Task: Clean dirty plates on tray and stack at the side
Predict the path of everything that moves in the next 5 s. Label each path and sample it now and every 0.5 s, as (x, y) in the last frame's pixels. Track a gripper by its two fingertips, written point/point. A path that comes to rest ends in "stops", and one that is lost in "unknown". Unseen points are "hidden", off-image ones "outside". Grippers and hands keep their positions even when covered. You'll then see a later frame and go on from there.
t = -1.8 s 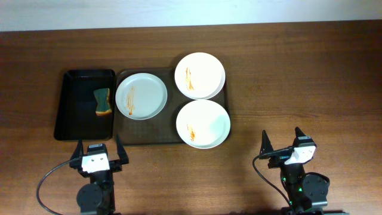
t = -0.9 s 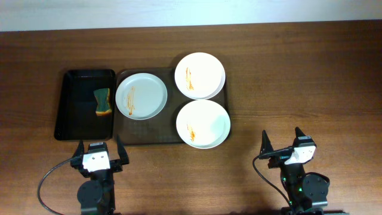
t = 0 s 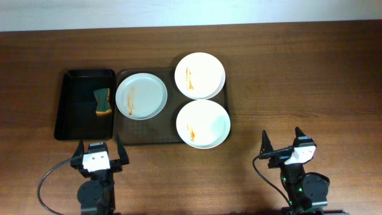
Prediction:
robot's left gripper: (83, 141)/(116, 135) (83, 141)/(116, 135) (83, 141)/(116, 135) (83, 141)/(116, 135) (83, 141)/(116, 135) (91, 137)/(124, 136) (84, 118)/(119, 118) (115, 99)/(141, 98) (71, 95)/(102, 86) (56, 88)/(86, 80) (61, 90)/(90, 83)
robot's right gripper: (265, 131)/(295, 128) (265, 131)/(295, 128) (265, 131)/(295, 128) (265, 131)/(295, 128) (266, 131)/(296, 128) (262, 130)/(293, 124) (260, 108)/(292, 100) (218, 75)/(241, 66) (163, 88)/(177, 84) (161, 92)/(169, 91) (163, 95)/(170, 94)

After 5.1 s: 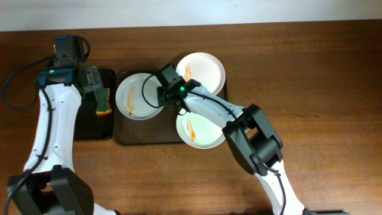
green and yellow sponge: (103, 102) (103, 102) (103, 102) (103, 102) (98, 98) (94, 96) (120, 90) (141, 100) (141, 114) (140, 114) (138, 99)
pale blue-grey plate: (141, 96) (143, 106) (144, 107) (144, 107) (144, 107) (144, 106) (144, 102) (146, 102) (144, 105) (143, 106) (146, 98)
robot's left gripper: (61, 88)/(90, 81) (80, 95)/(105, 90) (93, 99)/(100, 97) (95, 102)/(106, 99) (104, 104)/(104, 104) (89, 94)/(89, 94) (115, 87)/(115, 87) (139, 97)/(139, 97) (146, 108)/(146, 108) (135, 111)/(135, 111) (128, 93)/(128, 93)
robot's right gripper: (163, 96)/(168, 95) (167, 101)/(167, 101) (169, 102)/(169, 102) (169, 102)/(169, 102) (169, 102)/(169, 102) (168, 101)/(168, 101) (170, 96)/(170, 96) (170, 98)/(170, 98) stops

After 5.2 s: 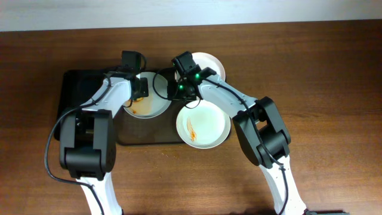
green and yellow sponge: (137, 93) (139, 98) (140, 104) (142, 109) (137, 104) (136, 99) (120, 89) (100, 86) (95, 87) (96, 88) (108, 89)
pale blue-grey plate: (147, 95) (147, 98) (147, 101) (147, 104) (145, 101) (143, 102) (146, 105) (154, 101) (157, 87) (155, 82) (151, 95)
robot's left gripper: (136, 91)/(136, 91) (147, 105)/(147, 105) (129, 104)/(129, 104) (144, 109)/(144, 109) (133, 100)/(133, 100) (132, 100)/(132, 100) (124, 82)/(124, 82) (95, 86)/(95, 86) (95, 87)/(95, 87) (95, 87)/(95, 87) (110, 86)/(110, 86)
robot's right gripper: (170, 96)/(170, 97) (170, 97)/(170, 97) (167, 100)/(167, 100) (170, 98)/(170, 98) (169, 100)/(169, 100) (167, 103)/(167, 103) (167, 103)/(167, 103) (179, 85)/(179, 85) (170, 77)/(170, 77) (167, 75)/(168, 75) (177, 85)/(177, 85)

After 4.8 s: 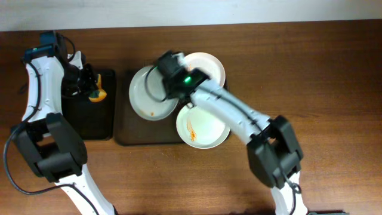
green and yellow sponge: (97, 89) (125, 90) (130, 96) (136, 102) (139, 107) (138, 107) (139, 109) (142, 112) (146, 115) (137, 117) (131, 96)
pale blue-grey plate: (154, 93) (146, 97) (144, 96) (143, 95) (142, 94) (142, 95) (142, 96) (142, 99) (143, 102) (141, 103) (142, 97)
robot's left gripper: (97, 88)/(97, 88) (124, 88)/(124, 88) (152, 107)/(152, 107) (148, 119)/(148, 119) (136, 107)/(136, 107) (136, 107)/(136, 107) (137, 105)/(137, 105) (128, 88)/(128, 88) (148, 113)/(148, 113) (137, 121)/(137, 121) (124, 92)/(124, 92)
robot's right gripper: (177, 84)/(177, 84) (170, 93)/(170, 93) (173, 94)/(173, 94) (168, 96)/(168, 96) (163, 91)/(166, 91) (162, 93)/(167, 92) (165, 93)/(165, 93) stops

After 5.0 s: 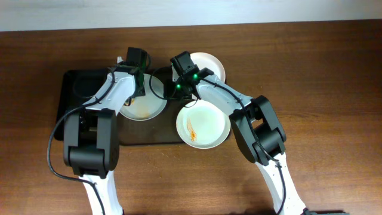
green and yellow sponge: (131, 96) (125, 79) (121, 80) (117, 81) (114, 81) (114, 82) (116, 83) (121, 84) (126, 84) (130, 84) (133, 84)
pale blue-grey plate: (142, 97) (141, 99) (153, 93) (165, 86) (176, 80) (182, 74) (192, 71) (224, 80) (255, 89) (273, 95) (273, 95)
robot's left gripper: (124, 92)/(124, 92) (124, 75)/(124, 75) (121, 77)/(121, 77) (115, 78)/(115, 78) (111, 79)/(111, 79) (112, 80)/(112, 80) (113, 80)/(113, 80) (114, 80)/(114, 80) (114, 80)/(114, 80) (134, 82)/(134, 82) (134, 80)/(134, 80)
robot's right gripper: (165, 95)/(165, 95) (164, 96)/(166, 96) (163, 96)/(163, 96) (192, 75)/(192, 75) (191, 72)/(191, 72) (193, 67)/(193, 67) (245, 57)/(245, 57) (295, 94)/(296, 94) (288, 101)/(303, 111) (237, 105)/(253, 108) (227, 119)/(237, 119)

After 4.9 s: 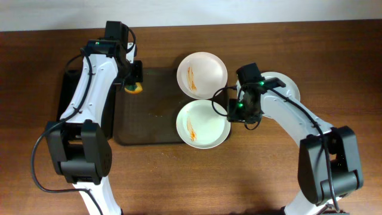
green and yellow sponge: (133, 84) (133, 84) (133, 84) (133, 84) (134, 85) (136, 92) (143, 115) (141, 108) (145, 102) (147, 99) (142, 111)
greenish white plate: (203, 124) (203, 124) (191, 130) (160, 116) (156, 115) (153, 114) (153, 113) (152, 109) (153, 107) (153, 108) (151, 116)
robot's left gripper: (134, 80)/(134, 80) (134, 80)/(134, 80) (134, 80)/(134, 80) (134, 80)/(134, 80) (134, 80)/(134, 80) (137, 85)/(137, 85) (144, 115)/(144, 115) (148, 117)/(148, 117) (139, 99)/(139, 99) (159, 98)/(159, 98) (135, 112)/(135, 112)
robot's right gripper: (228, 118)/(238, 119) (229, 123)/(230, 123) (218, 130)/(218, 130) (187, 115)/(188, 115) (179, 114)/(188, 115) (178, 116)/(178, 116) (178, 115)/(178, 115) (177, 115)/(178, 115) (177, 114)/(177, 114) (178, 114)/(178, 114) (175, 117)/(175, 117)

